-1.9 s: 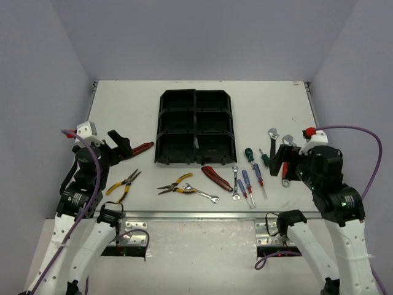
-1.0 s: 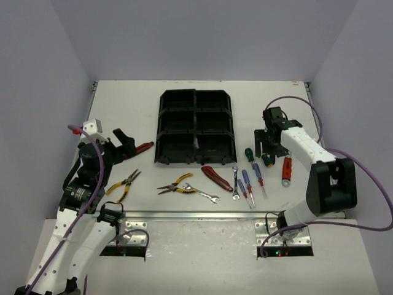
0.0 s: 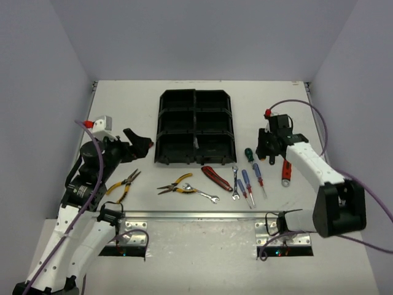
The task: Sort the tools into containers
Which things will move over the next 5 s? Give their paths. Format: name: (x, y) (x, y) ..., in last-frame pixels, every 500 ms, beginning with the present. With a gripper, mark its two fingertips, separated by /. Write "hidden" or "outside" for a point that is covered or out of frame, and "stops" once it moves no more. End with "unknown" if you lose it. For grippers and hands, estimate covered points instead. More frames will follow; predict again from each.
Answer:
green stubby screwdriver with orange cap: (262, 152) (218, 150) (217, 161) (211, 150) (181, 100) (186, 98) (178, 103) (172, 106) stops
green stubby screwdriver: (250, 157) (250, 157) (250, 157) (250, 157) hidden (250, 157) (250, 157) (250, 157) (243, 148) (236, 140) hidden
robot's left gripper: (131, 143)/(150, 140) (206, 150)/(212, 154) (215, 143)/(217, 144) (216, 141)/(216, 141) (171, 87)/(171, 87) (178, 74)/(178, 74) (169, 89)/(186, 81) (146, 99)/(164, 92) (155, 129)/(173, 125) (204, 144)/(217, 146) (229, 146)/(238, 149)
robot's right gripper: (258, 152)/(263, 152) (217, 158)/(218, 156) (214, 164)/(214, 161) (212, 163)/(216, 155) (236, 150)/(253, 147) (238, 164)/(256, 161) (239, 164)/(259, 164) (244, 152)/(256, 152) (245, 154)/(251, 154) (228, 145)/(232, 141) (225, 157)/(229, 153)

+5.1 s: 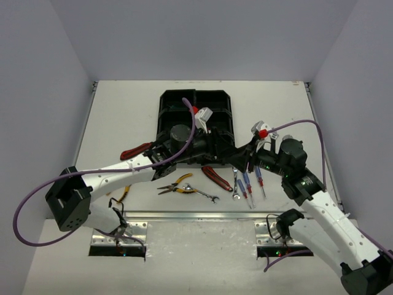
green stubby screwdriver: hidden hidden (184, 97) hidden (187, 104) (187, 104) (187, 104) (187, 104) (187, 104) hidden hidden
blue and red screwdriver: (260, 179) (260, 179) (260, 179) (260, 179) (260, 179) (259, 179) (255, 175) (235, 160) (229, 173) hidden hidden
robot's left gripper: (232, 147)/(236, 149) (227, 142)/(232, 143) (172, 84)/(177, 82) (174, 89)/(178, 86) (173, 91)/(187, 79) (148, 104)/(165, 98) (161, 136)/(178, 133) (216, 150)/(225, 157) (230, 156)/(231, 157) (209, 124)/(212, 124) (178, 95)/(181, 96)
robot's right gripper: (226, 158)/(229, 153) (222, 157)/(236, 145) (232, 153)/(250, 146) (237, 158)/(256, 154) (242, 164)/(262, 163) (257, 171)/(264, 171) (257, 173)/(259, 173) (230, 159)/(231, 158) (224, 168)/(224, 166) (229, 158)/(245, 149) (237, 162)/(255, 155)

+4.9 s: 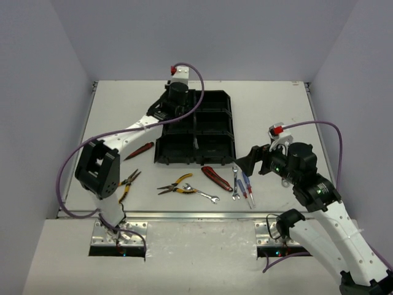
blue and red screwdriver: (249, 186) (249, 186) (249, 186) (250, 187) (238, 173) (231, 165) (219, 141) hidden hidden (181, 125) (181, 125)
robot's left gripper: (175, 93)/(178, 94) (179, 101)/(192, 107) (162, 93)/(186, 96) (170, 130)/(189, 134) (214, 153)/(226, 160) (232, 156)/(234, 157) (204, 113)/(207, 113) (178, 100)/(180, 101) (182, 104)/(189, 110) (158, 90)/(181, 94) (162, 131)/(181, 135)
robot's right gripper: (237, 160)/(254, 154) (238, 168)/(256, 164) (247, 180)/(254, 179) (248, 185)/(250, 185) (235, 165)/(237, 164) (226, 169)/(227, 168) (229, 166)/(244, 157) (235, 169)/(252, 160) (236, 174)/(253, 166) (237, 180)/(255, 177) (242, 191)/(247, 190)

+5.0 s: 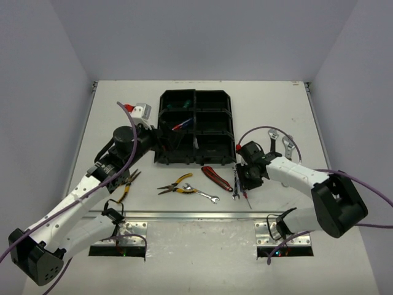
small blue and red screwdriver: (244, 192) (242, 189) (222, 177) (217, 172) (192, 127) hidden hidden (181, 125) stops
red and black utility knife: hidden hidden (137, 151) (137, 151) hidden hidden (137, 151) (137, 151) (137, 151) (134, 147) (134, 136)
robot's left gripper: (162, 130)/(181, 133) (171, 142)/(187, 146) (210, 157)/(220, 164) (222, 161)/(222, 162) (190, 113)/(192, 113) (181, 105)/(182, 106) (164, 86)/(186, 92) (124, 134)/(136, 118) (134, 160)/(141, 144) (136, 154)/(137, 150) (127, 137)/(128, 131)
robot's right gripper: (241, 190)/(247, 189) (244, 189)/(245, 189) (220, 175)/(220, 175) (218, 178)/(218, 177) (224, 172)/(238, 161) (233, 176)/(249, 164) (232, 176)/(249, 165) (233, 176)/(250, 167) (232, 178)/(249, 168) stops

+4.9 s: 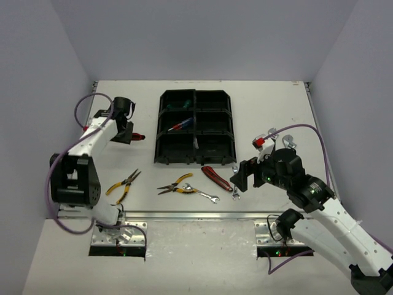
red and black utility knife: (128, 136) (158, 137) (175, 140) (176, 146) (177, 150) stops
red and black utility knife: (217, 178) (217, 178) (217, 178) (217, 178) (217, 178) (217, 178) (215, 178) (217, 179) (215, 177) (210, 171) (206, 169)
robot's left gripper: (128, 141)/(129, 136) (166, 137)/(168, 132) (181, 145)/(182, 139) (177, 152)/(180, 135) (173, 139)/(180, 119) (159, 137)/(175, 130) (158, 148)/(175, 147) (163, 151)/(179, 151) (174, 155)/(188, 153) (185, 175)/(195, 165) (193, 175)/(200, 162)
robot's right gripper: (231, 179)/(247, 169) (231, 178)/(248, 168) (232, 177)/(249, 168) (232, 177)/(249, 168) (227, 182)/(244, 174) (224, 190)/(236, 183) (218, 186)/(224, 182) (216, 185)/(222, 182) (215, 180)/(220, 177) (213, 175)/(218, 172) (205, 173)/(210, 169)

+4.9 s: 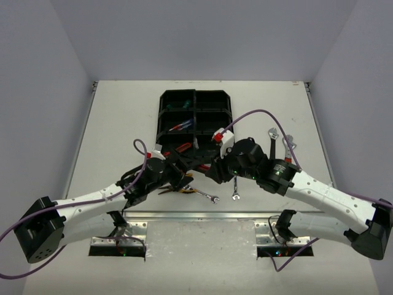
red and black utility knife: (207, 169) (196, 168) (183, 153) (177, 142) (176, 146) stops
yellow-handled needle-nose pliers: hidden hidden (124, 186) (124, 186) (124, 186) (124, 186) (124, 186) (124, 186) (124, 185) (123, 183) (120, 173)
robot's left gripper: (193, 176)/(201, 163) (196, 158)/(196, 156) (171, 132)/(172, 131) (163, 130)/(165, 128) (161, 137)/(174, 124) (147, 125)/(165, 112) (116, 143)/(138, 132) (114, 182)/(126, 164) (117, 190)/(122, 175) (119, 182)/(119, 181) (116, 177)/(116, 176)
robot's right gripper: (206, 173)/(211, 169) (204, 181)/(207, 176) (211, 172)/(228, 160) (225, 170)/(245, 160) (227, 172)/(248, 162) (219, 176)/(239, 166) (203, 183)/(220, 171) (212, 184)/(228, 171) (212, 189)/(227, 176) stops

